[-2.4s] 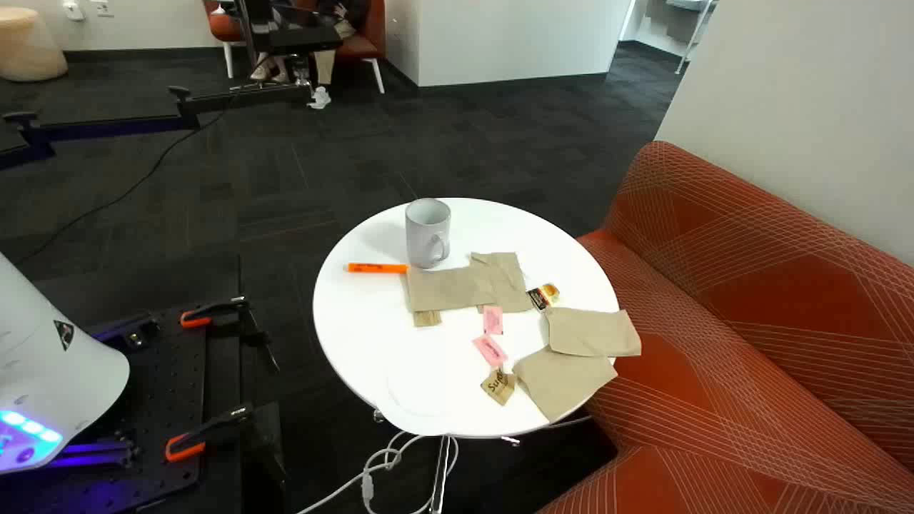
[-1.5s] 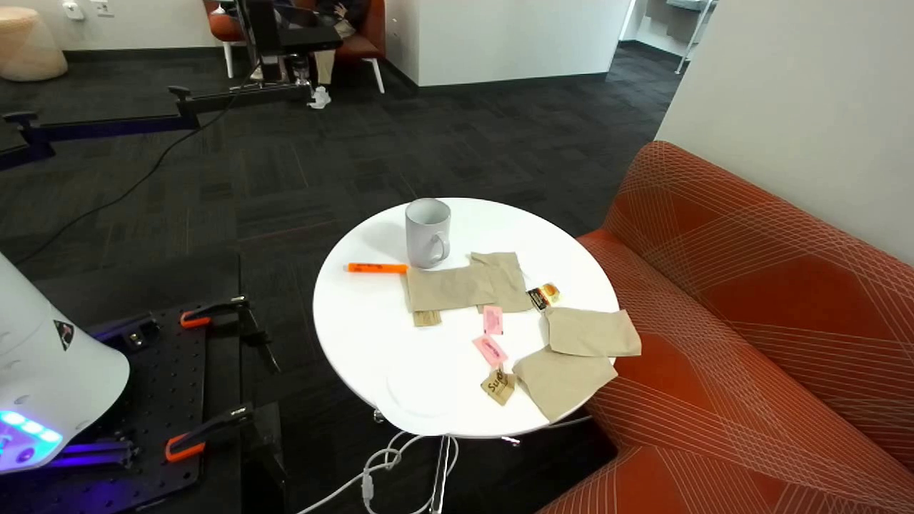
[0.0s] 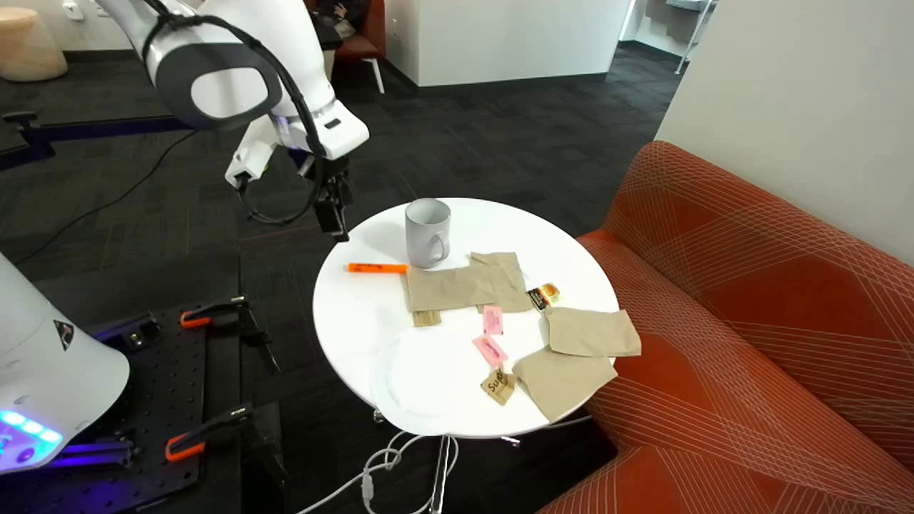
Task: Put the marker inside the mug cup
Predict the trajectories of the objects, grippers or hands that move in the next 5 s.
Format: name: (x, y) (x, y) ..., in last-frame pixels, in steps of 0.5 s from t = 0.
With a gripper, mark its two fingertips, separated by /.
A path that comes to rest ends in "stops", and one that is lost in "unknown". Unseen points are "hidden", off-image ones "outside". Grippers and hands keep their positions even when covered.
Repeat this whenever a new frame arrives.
orange marker: (377, 268) (377, 268) (377, 268) (377, 268) (377, 268) (377, 267) (378, 265) (361, 239) (371, 191) (406, 147) (438, 121)
gripper: (346, 238)/(349, 204) (338, 267)/(345, 234) (345, 275)/(352, 242) (363, 272)/(366, 241) (376, 278)/(378, 248) (386, 277)/(386, 260) (389, 268)/(390, 262) (371, 242)/(371, 236) (380, 192)/(379, 187) (413, 140)/(412, 135) (447, 118)/(446, 114)

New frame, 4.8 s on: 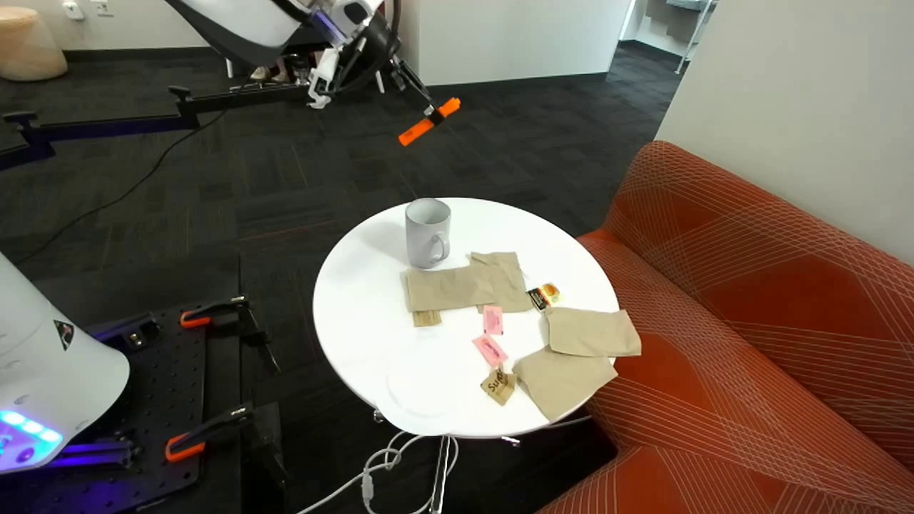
orange marker: (430, 121) (437, 134) (434, 154) (434, 162) (434, 175) (433, 186) (428, 184) (426, 176) (429, 178) (430, 201) (424, 232)
gripper: (439, 120)/(437, 116) (447, 128)/(447, 125) (441, 151)/(442, 148) (440, 160)/(441, 156) (441, 171)/(442, 166) (438, 186)/(438, 182) (435, 182)/(435, 178) (429, 174)/(429, 170) (434, 175)/(434, 171) (439, 191)/(440, 186) (436, 203)/(439, 186)

